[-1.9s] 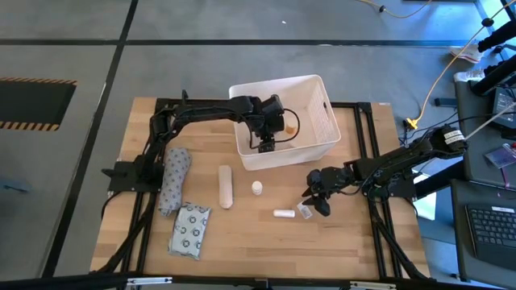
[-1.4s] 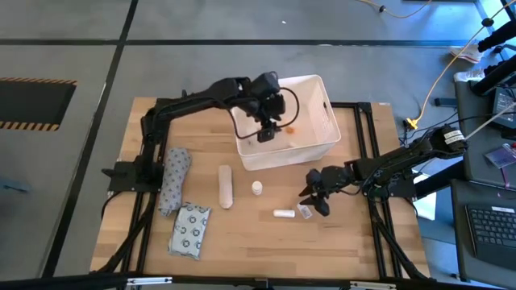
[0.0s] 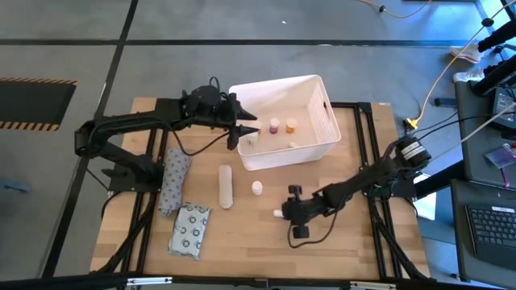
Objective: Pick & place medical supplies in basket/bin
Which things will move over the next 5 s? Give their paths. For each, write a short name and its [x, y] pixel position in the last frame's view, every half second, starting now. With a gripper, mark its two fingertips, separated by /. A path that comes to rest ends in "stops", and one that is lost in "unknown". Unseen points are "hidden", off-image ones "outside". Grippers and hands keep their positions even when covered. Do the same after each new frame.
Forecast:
small white gauze roll: [284, 213] [285, 214] [287, 205] [294, 160] [296, 122] hidden hidden hidden hidden hidden [280, 143]
robot's left gripper: [257, 119]/[258, 129] [256, 120]/[257, 129] [256, 120]/[257, 130] [248, 112]/[249, 123] [230, 104]/[232, 114] [230, 106]/[232, 115] [229, 107]/[232, 117] stops
robot's right gripper: [283, 218]/[283, 211] [283, 218]/[283, 211] [285, 215]/[284, 211] [287, 168]/[288, 165] [294, 123]/[295, 119] [281, 135]/[282, 132] [280, 142]/[281, 139] [281, 143]/[282, 140] [282, 144]/[283, 140] [283, 146]/[285, 139] [279, 133]/[281, 125]

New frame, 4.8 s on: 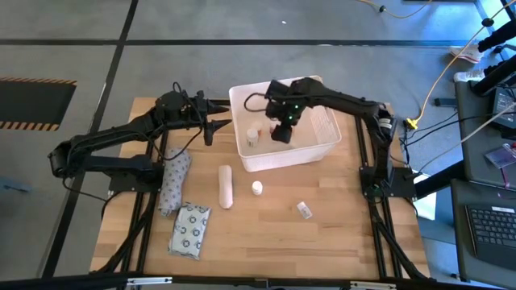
robot's left gripper: [229, 110]/[232, 120] [229, 110]/[232, 120] [235, 120]/[235, 131] [250, 134]/[248, 147] [252, 140]/[249, 154] [252, 155]/[244, 177] [245, 167]/[239, 187] [237, 168]/[236, 187] [222, 165]/[233, 177] [218, 177]/[231, 185] [216, 186]/[229, 194]
robot's right gripper: [278, 137]/[281, 130] [298, 145]/[301, 136] [307, 195]/[307, 185] [305, 201]/[304, 192] [304, 202]/[302, 192] [305, 201]/[303, 192] [305, 201]/[303, 192] [304, 199]/[303, 189] [302, 195]/[302, 185] stops

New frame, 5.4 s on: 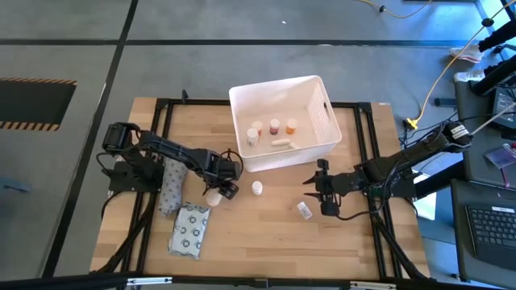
large beige bandage roll: [221, 187] [217, 173] [220, 135] [261, 117] [281, 118] [282, 127] [283, 136] [282, 139] [280, 141] [278, 144] [277, 145]
robot's left gripper: [219, 186]/[226, 191] [216, 176]/[220, 179] [225, 134]/[228, 138] [266, 118]/[268, 122] [288, 125]/[289, 130] [285, 140]/[285, 144] [286, 143]/[286, 147] [283, 137]/[282, 142] [282, 142]/[281, 147] [283, 143]/[282, 150] [282, 143]/[280, 152]

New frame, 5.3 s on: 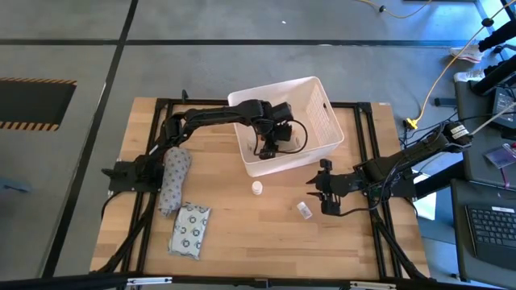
white plastic basket: [285, 126] [286, 127] [286, 127] [286, 128] [286, 129] [286, 129] [286, 129] [281, 122] [270, 115] stops
small white gauze roll: hidden hidden hidden hidden [283, 141] [283, 141] [283, 141] [279, 135] [272, 126] stops
large beige bandage roll: [277, 146] [277, 146] [277, 147] [278, 149] [278, 150] [278, 150] [278, 150] [273, 143] [264, 133] stops
orange pill bottle: hidden hidden hidden hidden [292, 131] [292, 131] [292, 131] [288, 125] [282, 119] stops
dark red pill bottle: hidden hidden hidden hidden hidden [275, 133] [275, 133] [272, 126] [265, 117] stops
amber pill bottle: hidden hidden hidden hidden [257, 137] hidden [257, 137] [254, 128] [248, 116] stops
white-capped clear pill bottle: [252, 143] [252, 144] [252, 145] [252, 147] [252, 147] hidden [252, 146] [248, 137] [238, 121] stops
robot's left gripper: [279, 144]/[277, 153] [282, 144]/[280, 153] [281, 143]/[280, 152] [279, 146]/[276, 158] [288, 126]/[288, 139] [266, 125]/[270, 138] [258, 147]/[262, 161] [255, 150]/[260, 165] [253, 151]/[257, 165] [243, 140]/[248, 155] [234, 150]/[238, 165]
robot's right gripper: [307, 194]/[307, 184] [307, 194]/[307, 184] [307, 194]/[307, 184] [307, 194]/[307, 184] [307, 194]/[307, 185] [310, 201]/[310, 192] [286, 192]/[286, 183] [266, 175]/[268, 166] [255, 169]/[257, 160] [274, 193]/[275, 183] [306, 208]/[309, 202]

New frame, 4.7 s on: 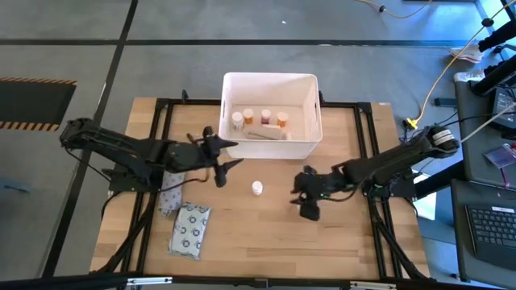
small clear labelled bottle: [304, 210] hidden hidden hidden hidden hidden hidden [285, 202] [283, 203] stops
robot's left gripper: [239, 144]/[243, 158] [234, 152]/[237, 168] [234, 153]/[237, 168] [234, 153]/[237, 168] [234, 153]/[237, 168] [234, 153]/[237, 168] [234, 154]/[237, 169] [256, 170]/[254, 185] [277, 194]/[270, 207] [279, 195]/[272, 208] [278, 197]/[274, 205]
robot's right gripper: [291, 203]/[291, 194] [305, 206]/[309, 200] [302, 205]/[306, 199] [303, 209]/[306, 202] [300, 214]/[304, 207] [290, 212]/[292, 204] [284, 208]/[285, 199] [280, 208]/[279, 201] [278, 208]/[277, 201] [275, 206]/[273, 199] [275, 206]/[273, 199]

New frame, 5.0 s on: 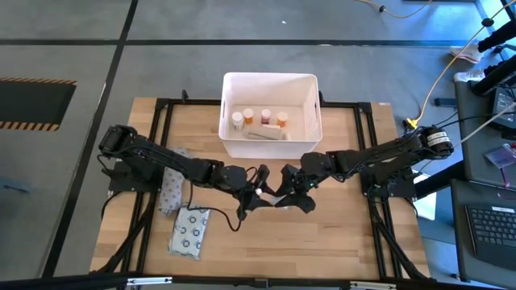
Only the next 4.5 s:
small clear labelled bottle: [280, 202] [277, 201] [268, 178] [268, 142] hidden hidden hidden hidden hidden [256, 122]
robot's left gripper: [278, 197]/[274, 204] [277, 197]/[273, 205] [271, 173]/[268, 181] [260, 112]/[261, 120] [252, 101]/[255, 107] [253, 106]/[256, 111] [253, 113]/[255, 119] [253, 112]/[256, 119] [254, 106]/[257, 114] [257, 82]/[261, 91]
robot's right gripper: [275, 206]/[273, 199] [278, 211]/[274, 200] [294, 214]/[294, 200] [301, 222]/[300, 206] [297, 216]/[297, 199] [297, 215]/[296, 197] [299, 214]/[299, 197] [299, 214]/[299, 197] [299, 214]/[299, 197] [290, 217]/[286, 198]

